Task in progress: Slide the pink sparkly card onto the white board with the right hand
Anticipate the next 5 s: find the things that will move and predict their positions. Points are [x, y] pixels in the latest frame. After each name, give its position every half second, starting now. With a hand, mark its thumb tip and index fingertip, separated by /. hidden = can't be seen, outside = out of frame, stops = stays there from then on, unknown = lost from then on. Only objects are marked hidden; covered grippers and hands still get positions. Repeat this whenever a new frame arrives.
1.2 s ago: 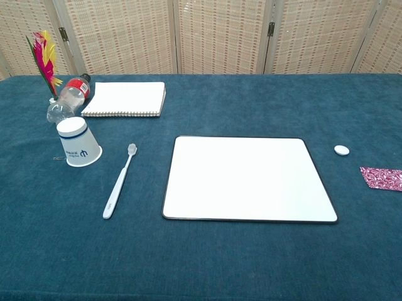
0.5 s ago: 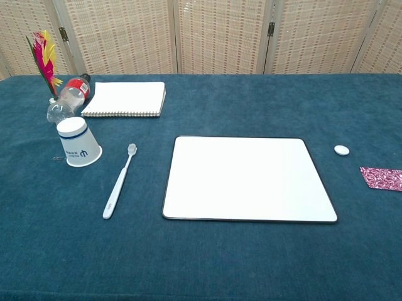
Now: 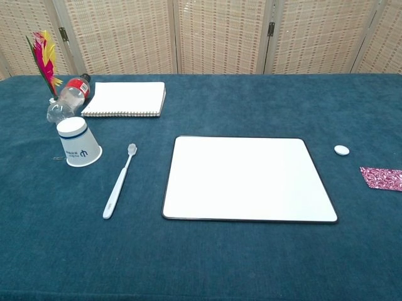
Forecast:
pink patterned card: [387, 179] [387, 179] [387, 179] [387, 179] [387, 179] [383, 177] [365, 162] [318, 156] [283, 162] [276, 164] [276, 164]
right robot hand: outside outside [401, 188]/[393, 155] [401, 191]/[382, 158] [401, 194]/[381, 161] [398, 191]/[379, 166] [381, 172]/[368, 153] [334, 164]/[322, 147] [301, 171]/[282, 135] [324, 157]/[301, 116] [348, 151]/[330, 123]

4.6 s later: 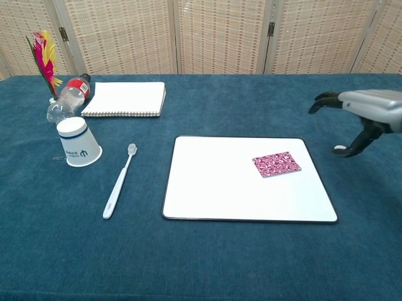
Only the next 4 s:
white round magnet: [342, 150] [342, 150] [342, 150] [342, 150] [342, 150] [338, 143] [312, 148] [286, 158] [280, 161]
right robot hand: [334, 152]/[311, 112] [351, 151]/[335, 126] [352, 154]/[339, 135] [346, 158]/[334, 140] [345, 159]/[336, 144] [341, 151]/[333, 137] [315, 156]/[307, 142] [290, 166]/[278, 147] [310, 154]/[290, 112]

